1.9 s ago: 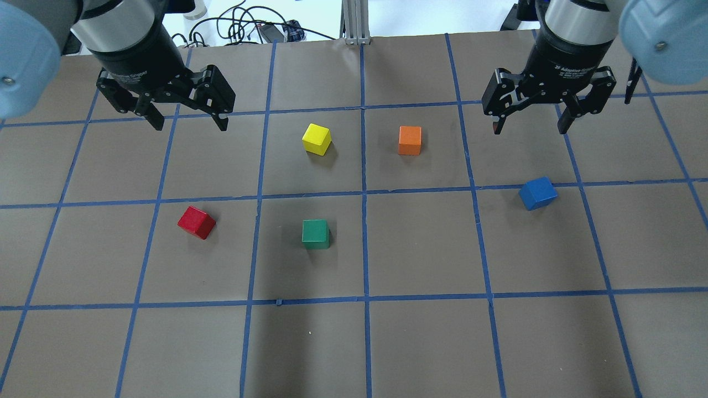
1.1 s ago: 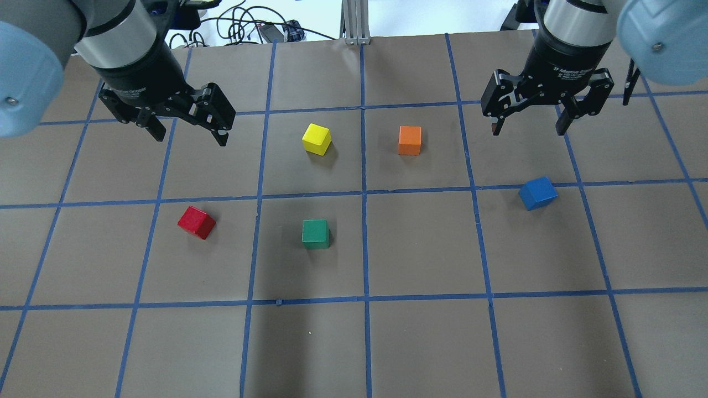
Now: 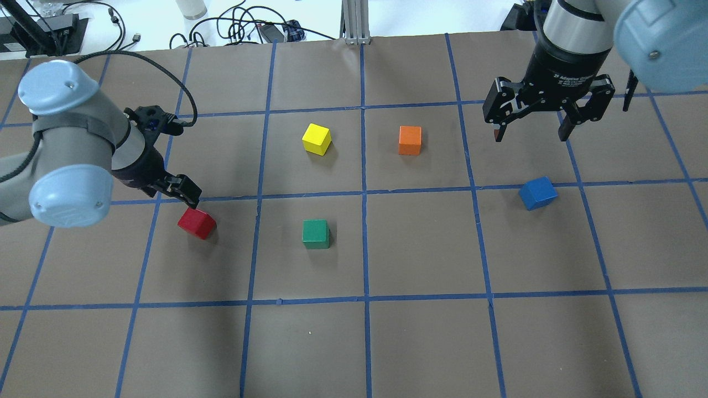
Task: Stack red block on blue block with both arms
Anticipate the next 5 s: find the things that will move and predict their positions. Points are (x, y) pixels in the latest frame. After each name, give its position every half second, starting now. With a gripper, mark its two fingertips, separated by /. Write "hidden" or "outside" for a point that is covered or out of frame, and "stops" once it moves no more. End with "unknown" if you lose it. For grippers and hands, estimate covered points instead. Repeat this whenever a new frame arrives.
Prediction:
red block: (197, 222) (197, 222) (196, 223) (198, 215) (251, 179) (318, 171) (355, 184) (362, 185) stops
robot's left gripper: (156, 194)/(194, 205) (169, 210)/(204, 221) (178, 216)/(211, 226) (189, 211)/(209, 217) (234, 173)/(256, 176) (307, 168)/(332, 169) (348, 185)/(371, 184) (351, 186)/(374, 185) (336, 173)/(373, 172) (302, 146)/(346, 146) (209, 141)/(258, 145)
robot's right gripper: (499, 138)/(558, 138) (500, 136)/(559, 136) (501, 132)/(561, 133) (503, 129)/(563, 130) (503, 127)/(563, 128) (501, 120)/(560, 121) (498, 117)/(556, 118) (495, 132)/(552, 133) (495, 138)/(551, 139) (490, 130)/(546, 131) (453, 128)/(504, 130)

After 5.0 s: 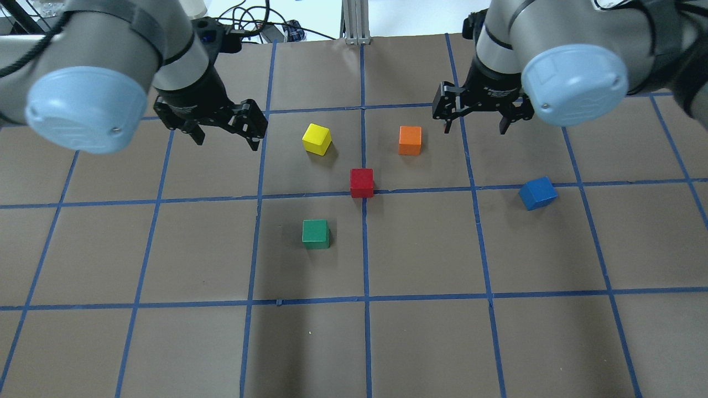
red block: (362, 182) (362, 182) (362, 182) (362, 182) (362, 182) (362, 182) (371, 173) (414, 151) (500, 149) (550, 166) (550, 172)
robot's left gripper: (204, 141)/(255, 146) (179, 144)/(234, 144) (181, 149)/(236, 148) (170, 140)/(226, 141) (163, 144)/(220, 145) (154, 145)/(212, 146) (153, 145)/(211, 146) (154, 147)/(212, 147) stops
robot's right gripper: (448, 129)/(499, 130) (381, 150)/(425, 151) (353, 168)/(395, 169) (349, 175)/(388, 176) (347, 180)/(385, 181) (344, 184)/(381, 185) (354, 180)/(376, 181) (399, 154)/(424, 156) (488, 154)/(515, 152) (531, 171)/(557, 166) (534, 178)/(558, 171)

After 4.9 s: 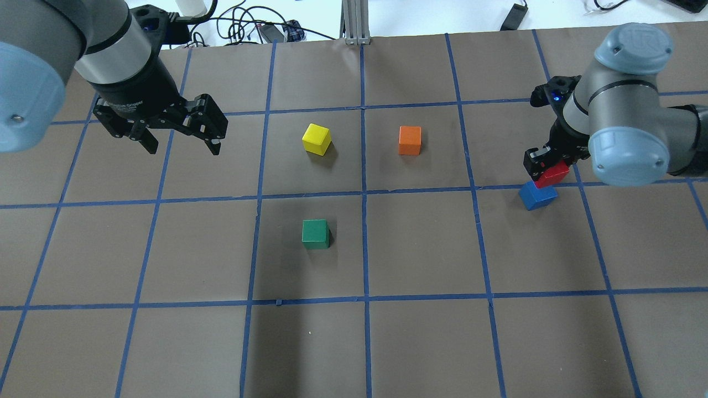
robot's right gripper: (534, 176)/(558, 170) (532, 181)/(556, 174) (537, 183)/(561, 176) (539, 184)/(562, 178) (537, 186)/(560, 180) (536, 187)/(559, 181) (536, 187)/(559, 182) (535, 188)/(559, 182) (530, 187)/(567, 178) (536, 178)/(578, 169) (551, 159)/(602, 155)

